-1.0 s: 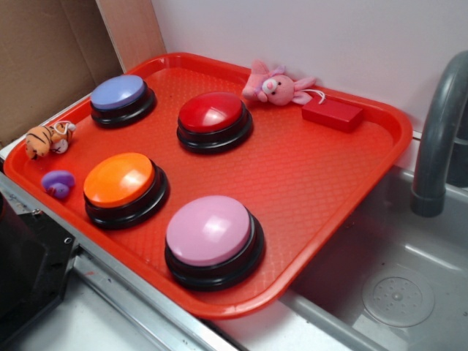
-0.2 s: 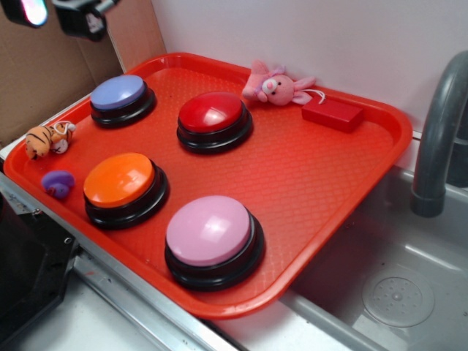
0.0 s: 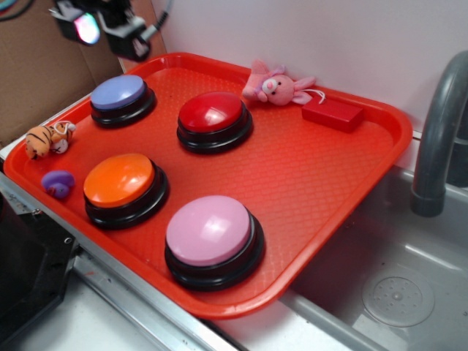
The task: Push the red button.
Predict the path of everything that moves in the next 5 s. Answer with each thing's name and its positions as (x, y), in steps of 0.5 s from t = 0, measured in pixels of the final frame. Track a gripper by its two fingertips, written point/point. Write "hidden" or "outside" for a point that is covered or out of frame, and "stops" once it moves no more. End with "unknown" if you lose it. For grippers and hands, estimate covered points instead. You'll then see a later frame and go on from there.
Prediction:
red button with black base: (214, 122) (214, 122) (214, 122) (214, 122) (214, 122) (215, 123) (205, 128) stops
black robot gripper: (83, 42)/(132, 59) (119, 68)/(157, 89) (132, 76)/(167, 99) (180, 75)/(214, 104) (175, 91)/(223, 112) (200, 91)/(248, 112) (183, 93)/(222, 115) (171, 81)/(200, 104) (165, 68)/(193, 90) (168, 56)/(197, 80) (166, 46)/(195, 71)

